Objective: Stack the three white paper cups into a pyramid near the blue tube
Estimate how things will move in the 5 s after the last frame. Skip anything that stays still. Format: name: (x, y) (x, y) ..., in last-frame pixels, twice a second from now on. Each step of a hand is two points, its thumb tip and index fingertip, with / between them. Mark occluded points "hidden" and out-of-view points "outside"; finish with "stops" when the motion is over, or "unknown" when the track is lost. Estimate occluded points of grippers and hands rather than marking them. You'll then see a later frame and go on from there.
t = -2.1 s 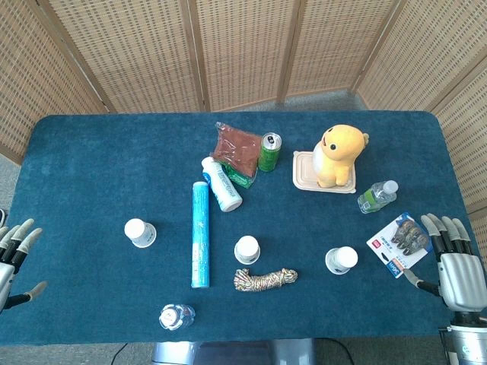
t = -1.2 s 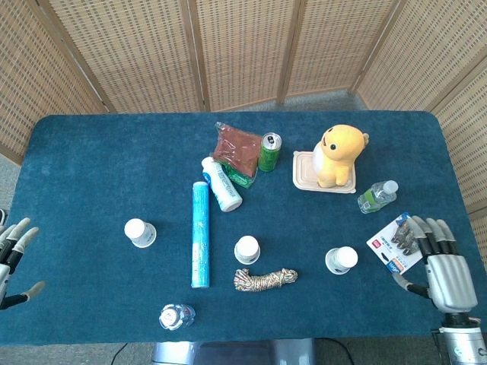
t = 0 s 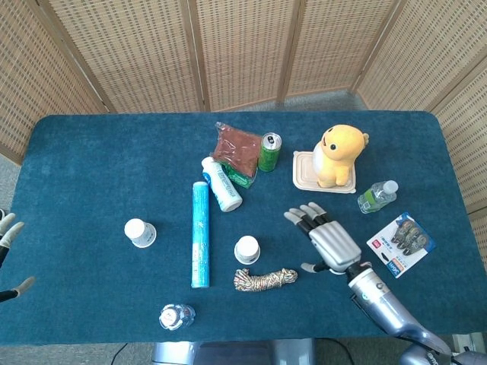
white paper cup: (247, 249) (247, 249) (247, 249) (248, 253) (241, 249) (232, 242) (227, 242) (221, 245) stops
right robot hand: (302, 265)/(285, 214) (274, 268)/(252, 219) (255, 269)/(235, 230) (252, 265)/(240, 235) (243, 260)/(233, 231) (234, 252)/(224, 224) (229, 253)/(219, 224) (223, 256)/(213, 226) (224, 258)/(208, 216) (233, 254)/(215, 212) (264, 248)/(244, 206)

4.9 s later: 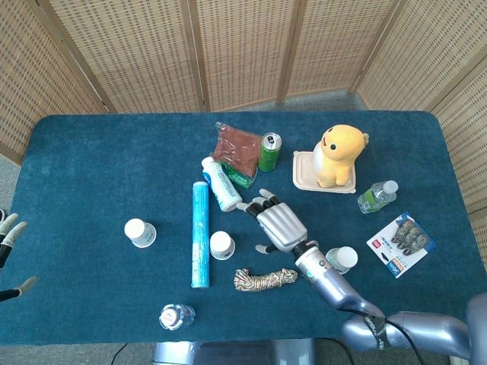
white paper cup: (341, 260) (341, 260) (341, 260) (341, 260) (342, 262) (341, 261) (341, 261) (341, 261) (340, 260) (333, 258) (295, 248)
right robot hand: (256, 247)/(237, 205) (296, 249)/(272, 209) (319, 258)/(298, 214) (341, 261)/(320, 217) (345, 269)/(328, 224) (340, 267)/(322, 220) (347, 270)/(327, 225) (355, 269)/(334, 228) (351, 269)/(337, 240) (342, 265)/(333, 240) (304, 257)/(294, 231)

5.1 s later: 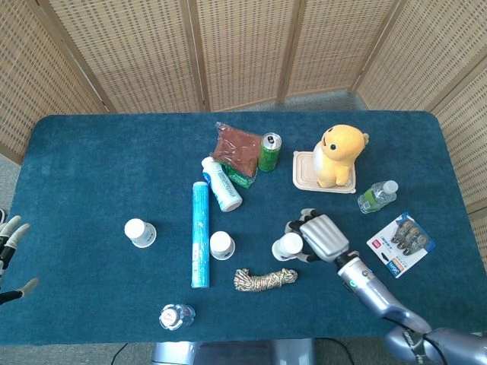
white paper cup: (288, 246) (263, 243) (247, 246) (247, 243) stops
left robot hand: (38, 280)/(29, 225) (37, 279)/(27, 224) (35, 279)/(25, 224) (34, 278)/(23, 224) (34, 278)/(23, 224) (33, 278)/(22, 224) (33, 278)/(22, 224) (30, 278)/(17, 223) (28, 274)/(13, 219) (48, 268)/(40, 213) (81, 261)/(84, 207)
right robot hand: (297, 255)/(287, 229) (272, 252)/(262, 225) (255, 255)/(245, 228) (256, 251)/(246, 224) (259, 252)/(247, 222) (268, 249)/(253, 214) (300, 239)/(290, 199) (346, 234)/(346, 189) (377, 248)/(384, 200) (387, 259)/(397, 210) (390, 261)/(403, 211)

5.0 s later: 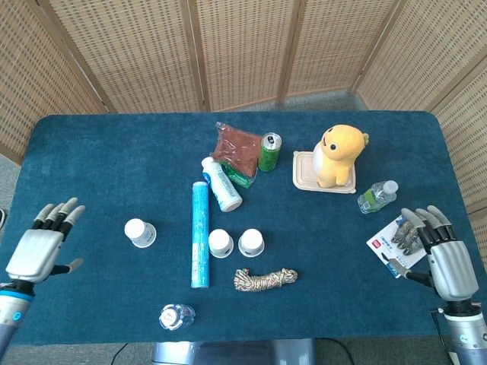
white paper cup: (140, 233) (140, 233) (140, 233) (140, 233) (141, 233) (141, 233) (147, 231) (167, 229) (201, 234) (222, 236) (235, 236)
left robot hand: (81, 261)/(84, 207) (113, 254)/(122, 205) (130, 252)/(142, 204) (135, 249)/(143, 209) (136, 245)/(142, 215) (137, 243)/(141, 214) (140, 240)/(145, 212) (157, 238)/(164, 210) (189, 243)/(202, 217) (210, 243)/(224, 218) (225, 245)/(241, 219)
right robot hand: (390, 261)/(403, 211) (406, 252)/(427, 202) (420, 249)/(444, 199) stops

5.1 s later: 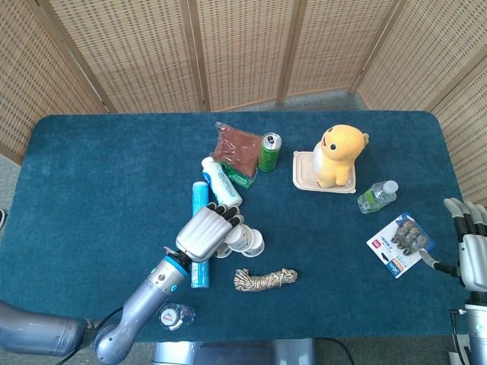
left robot hand: (227, 246)/(243, 219) (229, 245)/(244, 218) (230, 244)/(245, 216) (229, 245)/(243, 216) (226, 245)/(243, 214) (222, 243)/(243, 207) (193, 229)/(212, 187) (143, 225)/(157, 180) (96, 240)/(101, 193) (59, 264)/(53, 216) (47, 263)/(39, 215)
right robot hand: (421, 251)/(445, 200) (421, 251)/(444, 200) (421, 251)/(445, 200) (422, 251)/(445, 200) (422, 251)/(445, 201) (422, 252)/(444, 201) (418, 253)/(440, 202) (415, 254)/(435, 204) (411, 256)/(429, 205) stops

